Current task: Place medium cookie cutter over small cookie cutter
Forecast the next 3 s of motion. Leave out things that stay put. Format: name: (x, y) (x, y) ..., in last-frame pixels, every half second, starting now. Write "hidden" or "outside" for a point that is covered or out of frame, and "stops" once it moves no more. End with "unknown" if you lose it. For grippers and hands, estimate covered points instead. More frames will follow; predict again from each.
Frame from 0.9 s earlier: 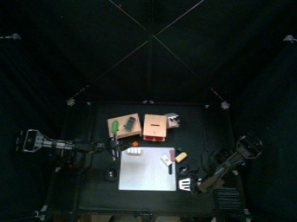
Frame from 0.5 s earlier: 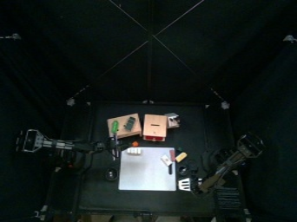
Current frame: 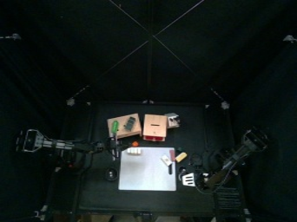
medium metal cookie cutter: (184, 177) (184, 171) stops
robot's right gripper: (188, 176) (186, 170) (186, 170) (183, 171) stops

